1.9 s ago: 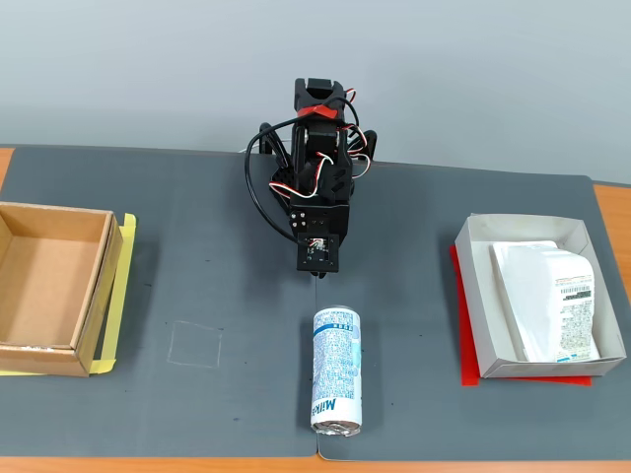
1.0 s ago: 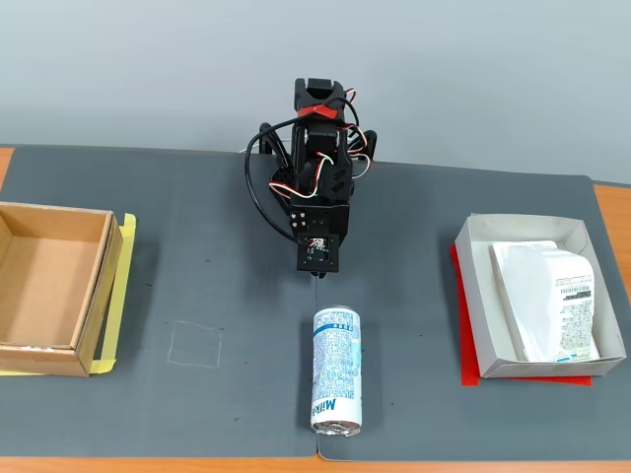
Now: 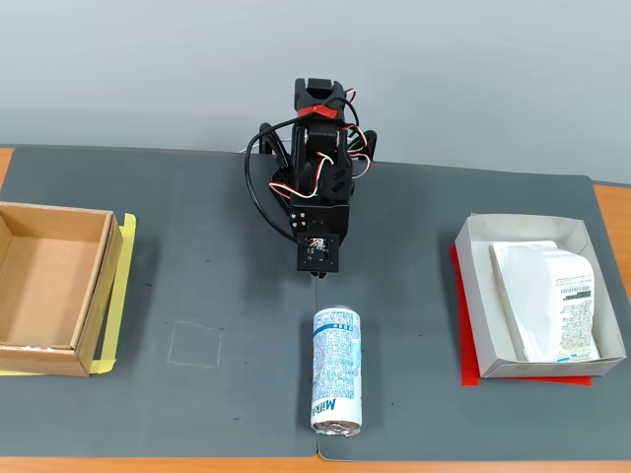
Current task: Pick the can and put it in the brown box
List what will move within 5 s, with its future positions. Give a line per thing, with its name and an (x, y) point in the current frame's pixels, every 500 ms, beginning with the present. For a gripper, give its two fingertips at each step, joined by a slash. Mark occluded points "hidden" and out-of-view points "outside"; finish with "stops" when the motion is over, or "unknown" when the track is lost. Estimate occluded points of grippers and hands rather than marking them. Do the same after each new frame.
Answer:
gripper: (318, 278)/(317, 278) (318, 278)/(317, 278) (318, 278)/(317, 278) (318, 278)/(317, 278) (318, 278)/(318, 278) (321, 282)/(321, 282) (334, 297)/(334, 297) (338, 314)/(338, 314) (339, 335)/(339, 335) (358, 340)/(354, 340) (357, 344)/(311, 345)

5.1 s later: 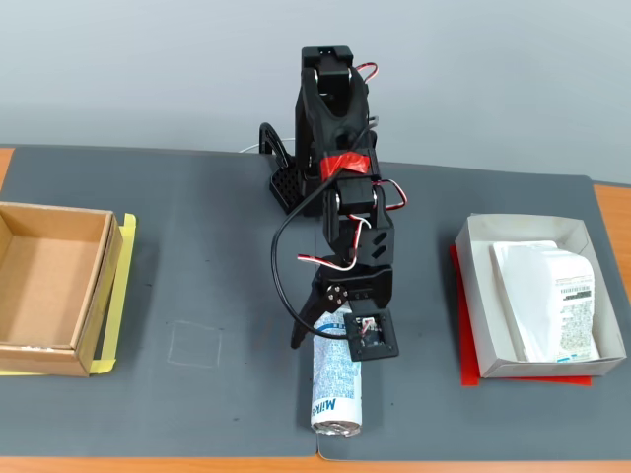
white and blue Milkis can: (336, 371) (336, 371) (336, 371) (336, 371) (337, 371) (337, 373) (338, 374) (318, 371) (268, 348) (167, 297) (63, 244)
gripper: (359, 348)/(312, 350) (359, 362)/(312, 360) (362, 363)/(316, 361) (361, 371)/(316, 369) (359, 381)/(314, 379) (354, 384)/(315, 381) (352, 386)/(330, 384) (337, 386)/(316, 386) (296, 364)/(272, 365) (159, 295)/(135, 291) (45, 241)/(22, 226)

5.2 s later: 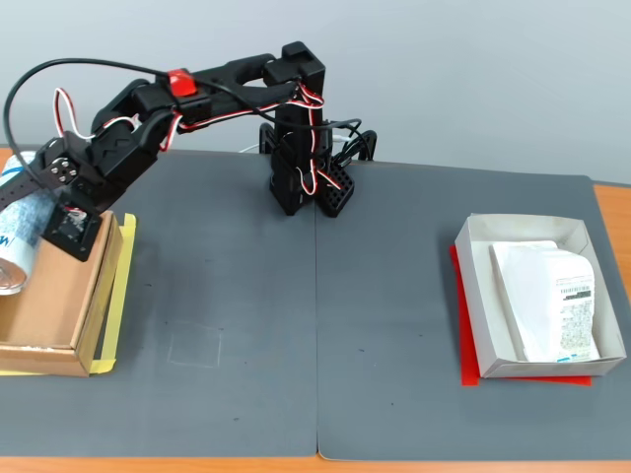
white and blue Milkis can: (21, 223) (16, 248) (15, 271) (46, 284) (65, 284) stops
gripper: (26, 241)/(5, 226) (20, 266)/outside (24, 269)/outside (53, 246)/(2, 213) (101, 214)/(59, 171) (229, 206)/(227, 205) (341, 216)/(340, 216) (329, 263)/(328, 263) (308, 293)/(307, 293) (312, 282)/(311, 282) (318, 278)/(317, 278)

